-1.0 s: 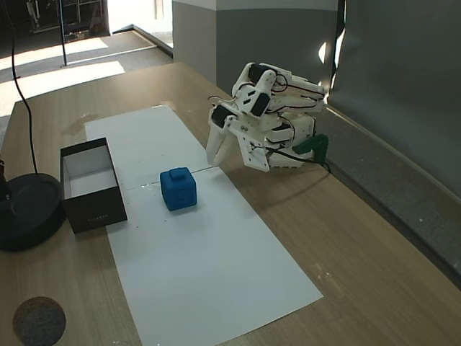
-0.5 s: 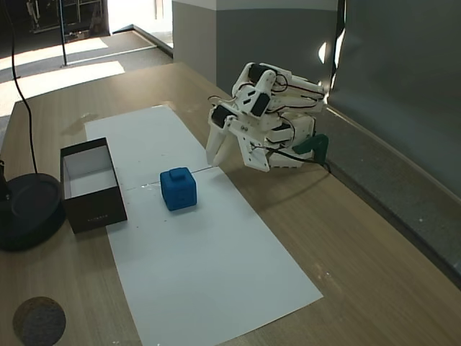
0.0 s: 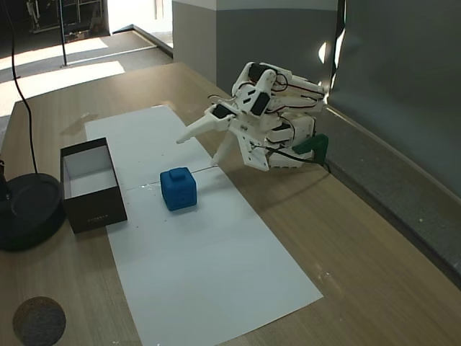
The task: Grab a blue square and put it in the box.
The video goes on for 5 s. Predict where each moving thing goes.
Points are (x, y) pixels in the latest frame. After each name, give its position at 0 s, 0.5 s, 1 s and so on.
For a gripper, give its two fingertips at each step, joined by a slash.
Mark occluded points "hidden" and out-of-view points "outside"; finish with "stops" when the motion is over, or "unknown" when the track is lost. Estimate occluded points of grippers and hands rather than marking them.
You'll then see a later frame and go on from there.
blue cube: (179, 189) (179, 189) (179, 189) (179, 189) (179, 189) (179, 189) (159, 154) (134, 109) (109, 101) (93, 136) (94, 166)
gripper: (212, 163)/(176, 149) (193, 133)/(163, 99) (184, 105)/(148, 73) (200, 130)/(155, 140) (199, 160)/(154, 178) (198, 173)/(155, 194) (196, 182)/(177, 191) (158, 133)/(135, 133) (116, 102)/(94, 91) (104, 142)/(83, 136) (103, 149)/(71, 141)

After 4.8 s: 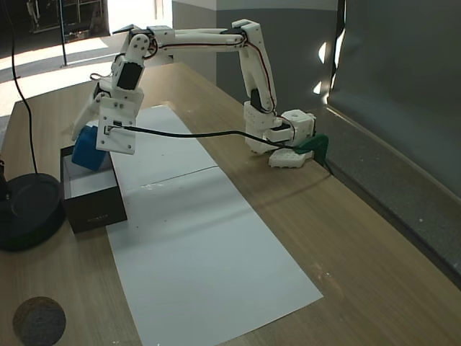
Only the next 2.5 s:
blue cube: (90, 149) (101, 192) stops
gripper: (103, 150)/(75, 143) (117, 126)/(115, 126) (194, 30)/(194, 30) (203, 68)/(203, 68) (190, 132)/(190, 132) (207, 161)/(207, 161)

